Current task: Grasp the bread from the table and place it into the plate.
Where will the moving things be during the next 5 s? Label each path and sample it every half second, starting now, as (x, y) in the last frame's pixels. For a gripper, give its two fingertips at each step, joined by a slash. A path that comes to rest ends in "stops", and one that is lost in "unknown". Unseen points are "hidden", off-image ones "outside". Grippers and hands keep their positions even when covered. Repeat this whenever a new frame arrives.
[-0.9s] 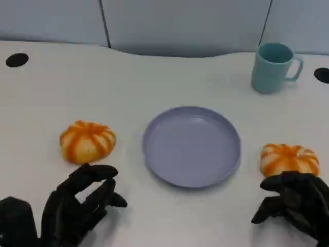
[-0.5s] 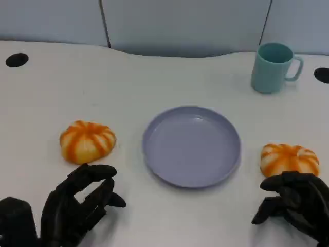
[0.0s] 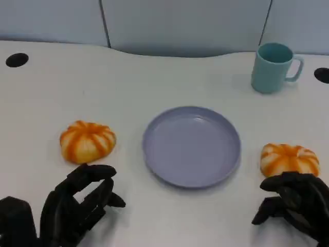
orange striped bread bun: (88, 142) (88, 142) (88, 142) (88, 142) (88, 142) (88, 142) (87, 142) (85, 144) (85, 143) (83, 144) (90, 128)
left black gripper: (124, 205)/(115, 171) (129, 197)/(127, 165) (114, 185)/(116, 132) (101, 172)/(108, 106) (95, 165)/(99, 105) (96, 161)/(98, 113) (100, 163)/(99, 124) (98, 170)/(98, 132) (93, 167)/(96, 134) (89, 165)/(97, 135) (96, 148)/(101, 119)
right black gripper: (252, 223)/(261, 186) (252, 223)/(261, 186) (249, 223)/(256, 186) (247, 223)/(254, 186) (247, 223)/(255, 186) (249, 223)/(256, 186) (250, 225)/(258, 189) (252, 229)/(261, 192) (260, 234)/(269, 197) (261, 234)/(270, 197) (258, 232)/(267, 194)

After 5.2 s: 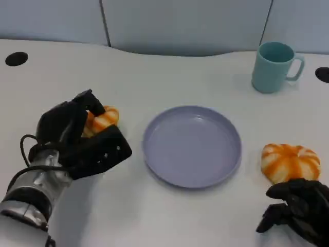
orange striped bread bun: (93, 121) (126, 97) (167, 108) (185, 125) (187, 140) (187, 147) stops
left black gripper: (99, 141)/(102, 113) (132, 118)/(137, 89) (170, 127)/(179, 100) (186, 143)/(197, 117) (188, 157)/(204, 125) (189, 162)/(209, 116) (192, 141)/(205, 91) (171, 128)/(179, 76) (145, 125)/(136, 87) (137, 150)/(118, 120) (134, 185)/(118, 150)
right black gripper: (257, 231)/(266, 193) (252, 230)/(261, 192) (251, 230)/(260, 192) (251, 230)/(259, 192) (250, 230)/(258, 193) (250, 230)/(258, 193) (250, 229)/(259, 192) (251, 227)/(259, 190) (249, 224)/(258, 187) stops

